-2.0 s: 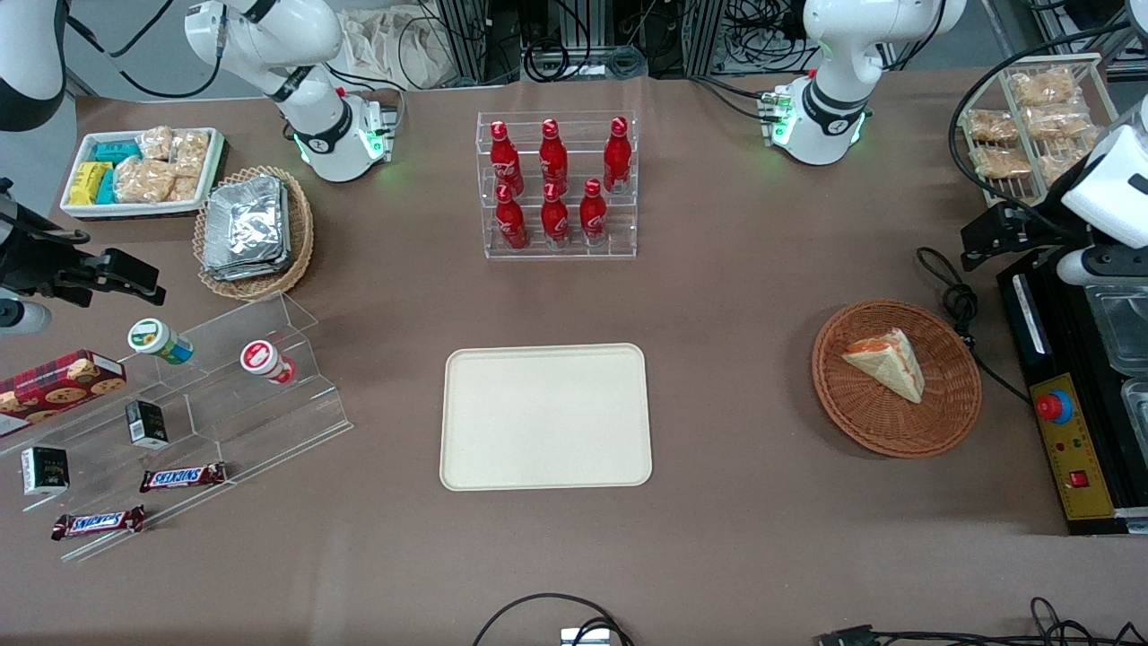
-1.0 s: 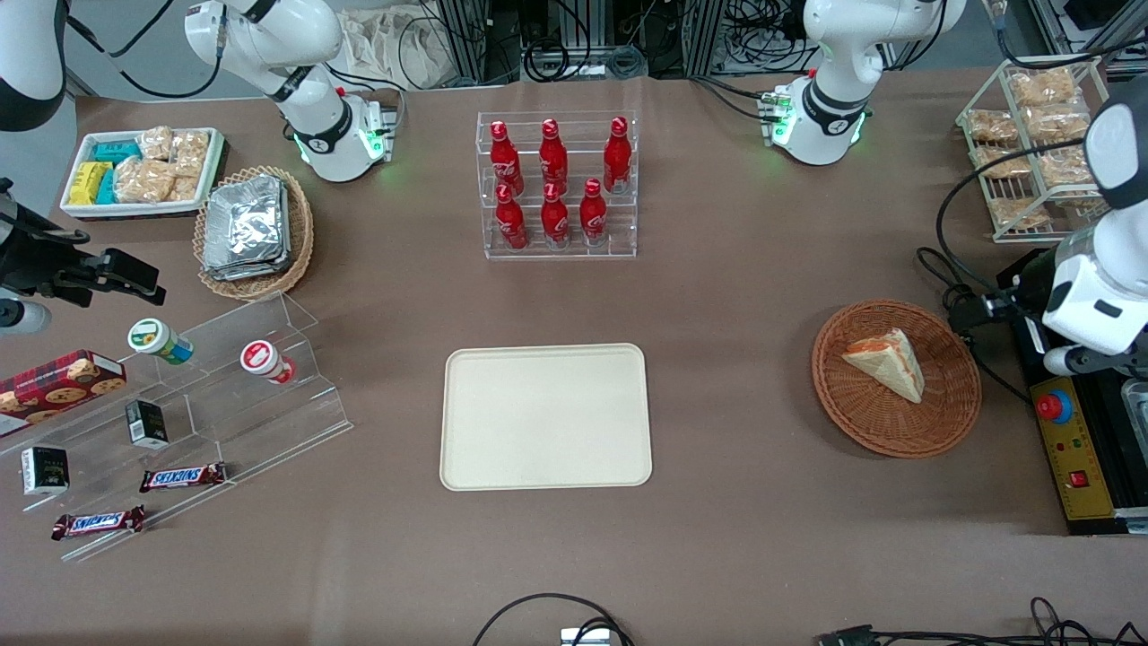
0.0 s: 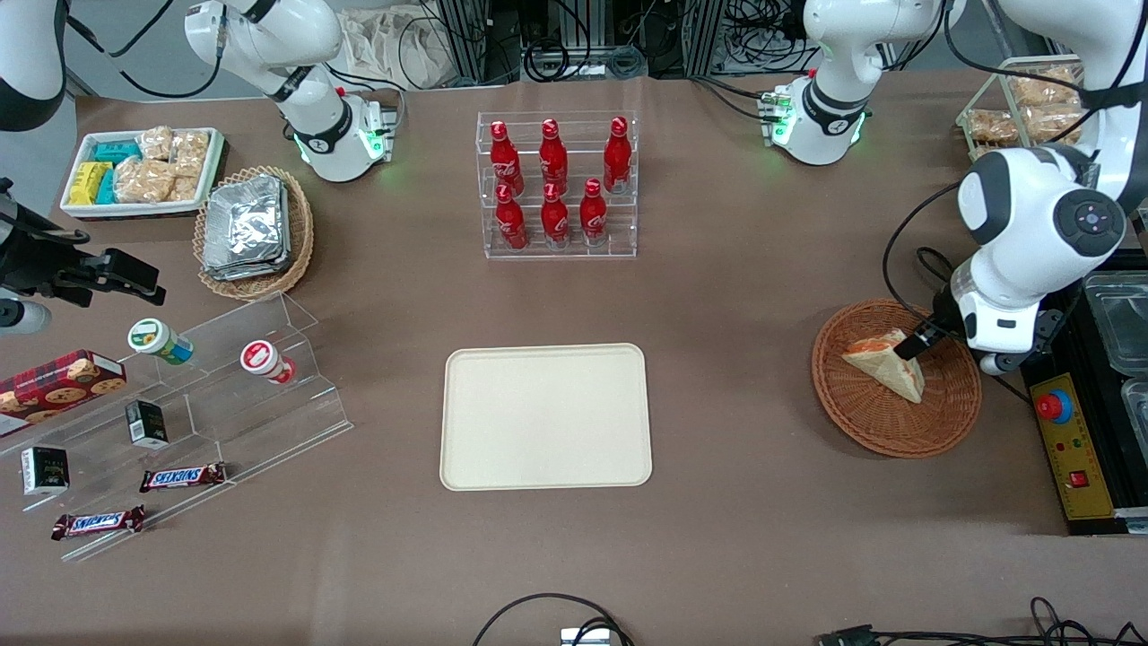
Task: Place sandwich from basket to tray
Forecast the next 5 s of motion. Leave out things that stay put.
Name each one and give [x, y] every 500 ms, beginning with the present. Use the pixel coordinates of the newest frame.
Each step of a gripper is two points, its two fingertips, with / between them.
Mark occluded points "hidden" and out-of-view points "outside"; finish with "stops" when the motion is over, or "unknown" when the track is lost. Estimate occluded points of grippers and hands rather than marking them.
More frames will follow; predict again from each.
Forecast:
triangular sandwich: [888, 364] [888, 364] [888, 364] [887, 366] [886, 369] [882, 373] [876, 374] [846, 370] [775, 369] [702, 369] [660, 382]
gripper: [901, 353]/[937, 321] [882, 371]/[912, 338] [872, 373]/[900, 340] [868, 373]/[890, 346] [874, 366]/[883, 356] [862, 363]/[875, 355] [871, 354]/[886, 350] [835, 341]/[853, 339] [758, 338]/[776, 339] [690, 333]/[710, 335] [637, 345]/[655, 348]

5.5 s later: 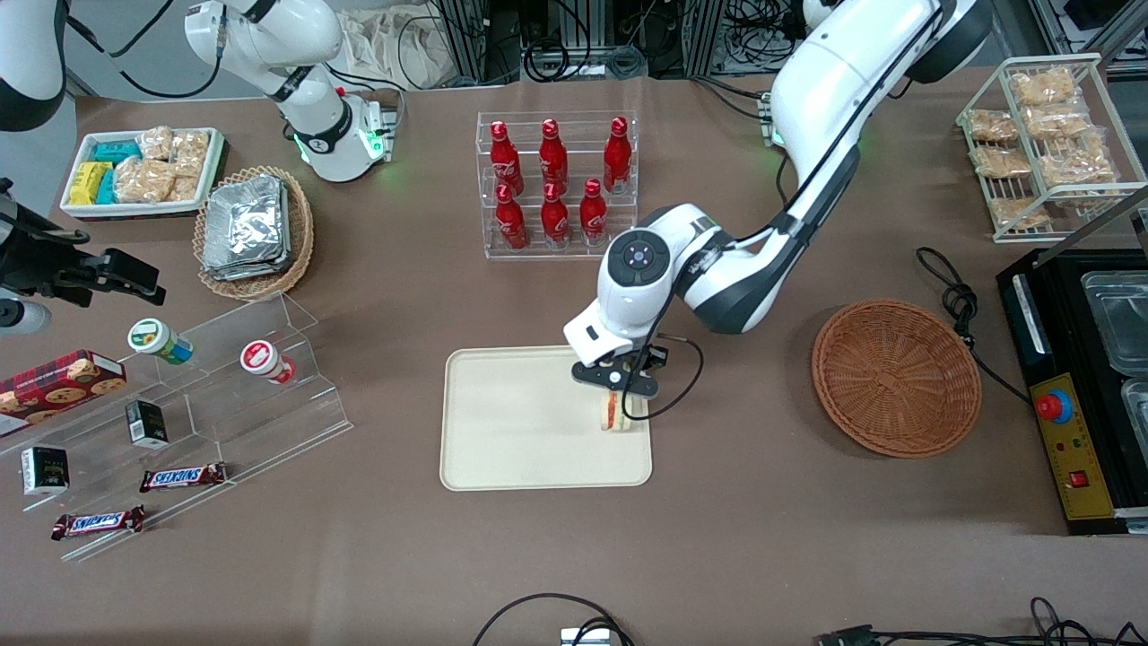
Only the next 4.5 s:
gripper: [611, 367]/[628, 371] [601, 375]/[616, 378] [596, 383]/[620, 387] [587, 395]/[636, 394] [641, 413]/[698, 403] [716, 410]/[777, 389] [770, 402]/[834, 382] [795, 401]/[859, 379] [851, 376]/[921, 360] [974, 283]/[1057, 276]

